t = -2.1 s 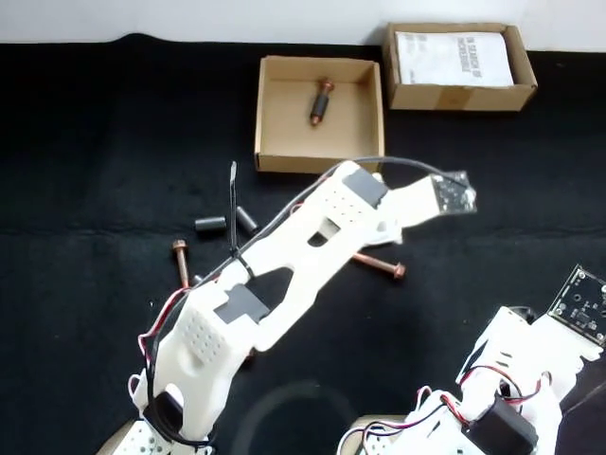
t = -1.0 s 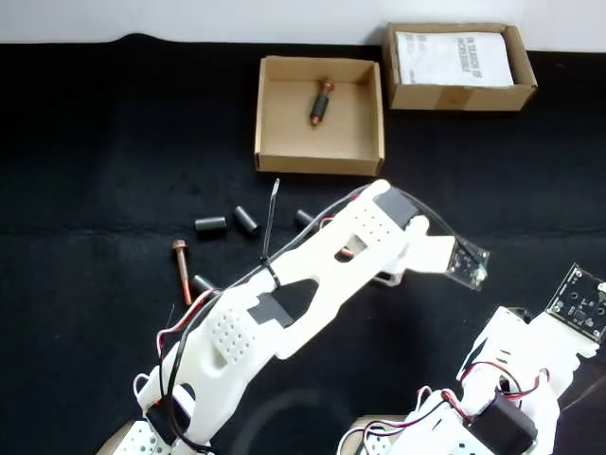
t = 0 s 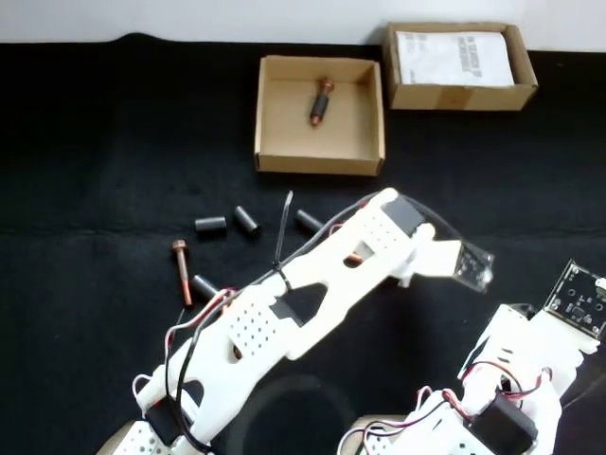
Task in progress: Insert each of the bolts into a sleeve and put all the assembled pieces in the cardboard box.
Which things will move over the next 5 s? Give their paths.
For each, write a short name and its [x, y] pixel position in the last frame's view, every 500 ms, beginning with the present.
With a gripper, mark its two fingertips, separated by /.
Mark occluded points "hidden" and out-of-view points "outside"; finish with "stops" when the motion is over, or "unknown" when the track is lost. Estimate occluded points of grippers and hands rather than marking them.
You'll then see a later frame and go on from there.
copper bolt: [375, 264] [350, 213] hidden [164, 184] [148, 251] [133, 285] [135, 284] hidden hidden hidden hidden
left gripper: [388, 264]/[384, 274] [361, 206]/[364, 216] [264, 131]/[274, 139] [177, 152]/[191, 157] [149, 229]/[164, 235] [131, 263]/[148, 267] [131, 262]/[149, 263] [140, 259]/[157, 259] [144, 257]/[160, 257] [148, 259]/[164, 259] [152, 267]/[167, 267]
right gripper: [516, 307]/[527, 309] [501, 311]/[514, 314] [463, 301]/[483, 305] [426, 255]/[457, 257] [364, 235]/[396, 230] [314, 228]/[344, 218] [296, 233]/[324, 219] [294, 235]/[319, 218] [296, 232]/[319, 214] [302, 228]/[317, 214] [305, 229]/[316, 217]

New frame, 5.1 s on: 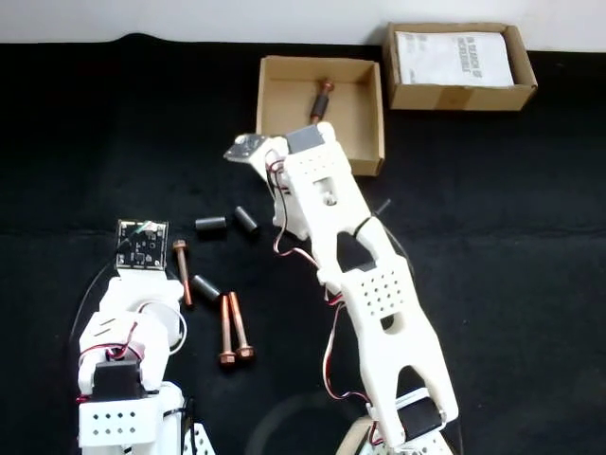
copper bolt: hidden hidden hidden [158, 284] [151, 260] [182, 227] [210, 215] [239, 203] [267, 191] [287, 195] [294, 190]
dark metal sleeve: hidden hidden hidden [302, 68] [356, 30] [478, 128] [429, 161] [380, 194] [330, 227] [320, 224] [310, 227]
left gripper: [152, 268]/[168, 269] [154, 272]/[169, 273] [148, 260]/[164, 260] [152, 264]/[169, 265] [143, 241]/[160, 242] [173, 212]/[193, 214] [201, 200]/[222, 203] [229, 188]/[251, 193] [257, 176]/[280, 182] [279, 180]/[303, 187] [286, 176]/[310, 185]
right gripper: [305, 229]/[315, 218] [305, 229]/[315, 218] [296, 163]/[309, 152] [293, 81]/[316, 70] [331, 41]/[373, 32] [443, 128]/[498, 129] [401, 162]/[446, 161] [358, 196]/[393, 193] [315, 230]/[341, 226] [306, 226]/[330, 221] [296, 230]/[319, 224]

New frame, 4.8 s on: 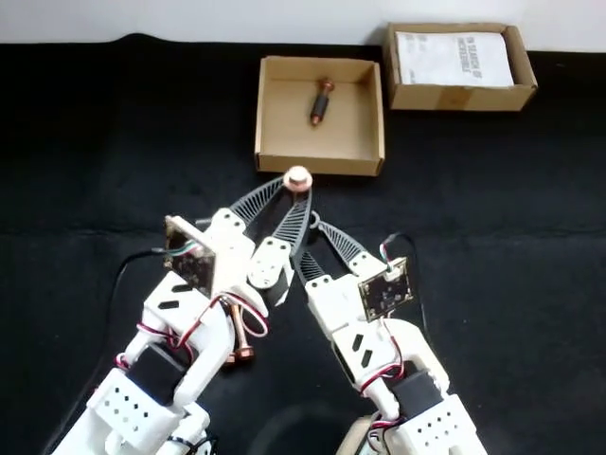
copper bolt: [294, 193] [294, 186] [313, 180] [312, 189] [309, 210] [313, 223] [317, 235] [327, 240] [351, 203] [339, 137] [323, 105]
dark metal sleeve: [310, 227] [310, 227] hidden hidden [309, 226] [313, 234] [317, 242] [327, 242] [351, 205] [339, 140] [321, 106]
left gripper: [287, 179]/[310, 188] [285, 172]/[310, 181] [306, 163]/[329, 176] [306, 171]/[329, 184] [301, 197]/[322, 207] [253, 202]/[270, 208] [205, 207]/[218, 209] [150, 217]/[159, 217] [84, 248]/[92, 248] [85, 269]/[94, 268] [69, 269]/[78, 268]
right gripper: [296, 230]/[319, 224] [296, 230]/[319, 224] [296, 230]/[320, 224] [296, 229]/[320, 223] [297, 228]/[321, 222] [300, 235]/[324, 228] [303, 242]/[327, 235] [312, 242]/[336, 235] [336, 206]/[362, 202] [324, 148]/[352, 144] [313, 116]/[335, 112]

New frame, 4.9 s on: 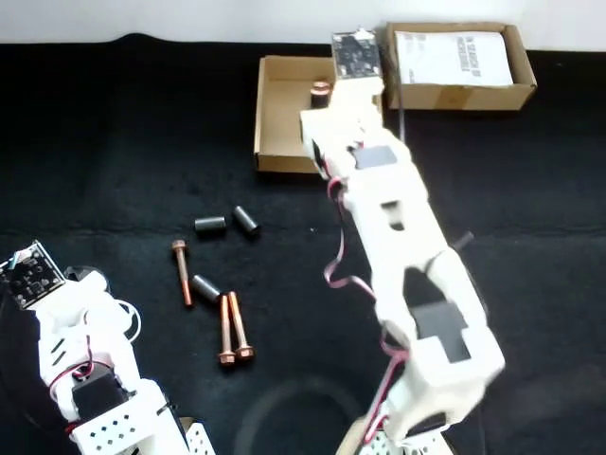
copper bolt: [321, 104] [328, 106] hidden hidden hidden [361, 140] stops
dark metal sleeve: [321, 106] hidden hidden hidden hidden [362, 136] stops
left gripper: [69, 269]/[78, 268] [69, 269]/[78, 268] [69, 269]/[78, 268] [69, 270]/[78, 269] [71, 272]/[80, 271] [72, 273]/[80, 272] [72, 273]/[80, 272] [72, 273]/[80, 272] [72, 273]/[80, 272] [73, 274]/[82, 273] [84, 283]/[93, 281]
right gripper: [311, 117]/[333, 112] [320, 119]/[343, 114] [322, 129]/[351, 124] [298, 130]/[330, 124] [264, 166]/[294, 155] [248, 204]/[274, 190] [256, 245]/[279, 228] [250, 238]/[270, 224] [244, 232]/[261, 219] [238, 220]/[252, 209] [238, 181]/[254, 171]

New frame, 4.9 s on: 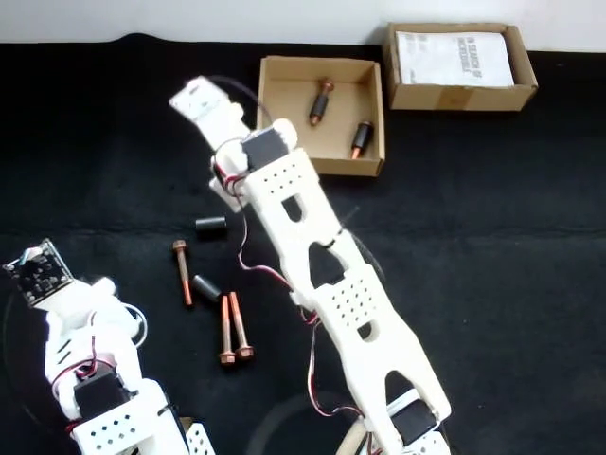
dark metal sleeve: hidden [270, 108] hidden hidden hidden [354, 299] [355, 297] [357, 293] [360, 291] [371, 287] [365, 270]
copper bolt: [183, 271] [183, 271] [183, 271] [183, 271] [183, 271] [183, 271] [183, 271] [183, 271] [185, 270] [173, 264] [166, 221]
left gripper: [79, 280]/[87, 278] [106, 297]/[116, 294] [116, 299]/[128, 295] [128, 292]/[148, 286] [147, 275]/[173, 269] [163, 261]/[191, 256] [168, 255]/[194, 250] [167, 256]/[191, 252] [175, 257]/[192, 255] [165, 246]/[178, 244] [156, 201]/[169, 199]
right gripper: [232, 196]/[246, 186] [262, 121]/[283, 112] [301, 186]/[324, 176] [330, 266]/[353, 258] [339, 292]/[361, 283] [344, 308]/[367, 299] [345, 305]/[368, 297] [346, 300]/[370, 293] [349, 298]/[372, 291] [357, 289]/[383, 283] [349, 271]/[377, 267]

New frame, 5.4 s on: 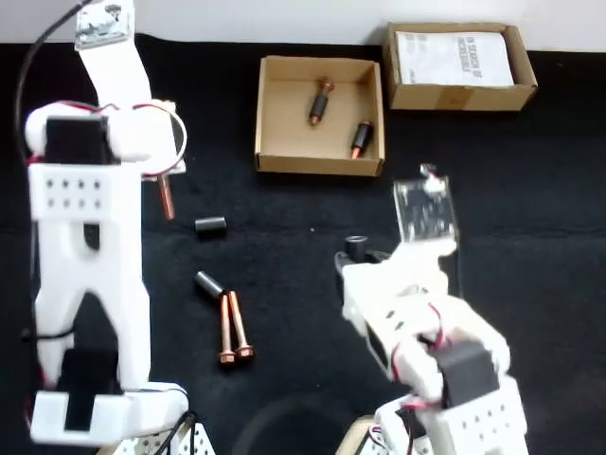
dark metal sleeve: [357, 254] [341, 246] [337, 230] [334, 221] [333, 222] [332, 223] [332, 224] [328, 225] [317, 230] [328, 236] [339, 255]
copper bolt: [161, 180] [184, 195] [219, 181] [265, 168] [314, 154] [334, 152] [332, 173] [326, 194] [316, 222] [329, 236] [340, 252]
left gripper: [150, 158]/[165, 155] [174, 172]/[189, 170] [205, 158]/[227, 157] [245, 144]/[272, 148] [294, 130]/[321, 137] [318, 127]/[343, 134] [319, 147]/[343, 154] [314, 173]/[338, 181] [299, 211]/[323, 224] [287, 260]/[312, 274] [178, 221]/[187, 224]
right gripper: [339, 255]/[368, 252] [325, 244]/[351, 238] [321, 226]/[348, 221] [318, 217]/[346, 212] [317, 220]/[344, 214] [316, 221]/[343, 216] [316, 221]/[343, 215] [313, 222]/[339, 216] [306, 225]/[328, 217] [310, 225]/[329, 218] [319, 244]/[345, 238]

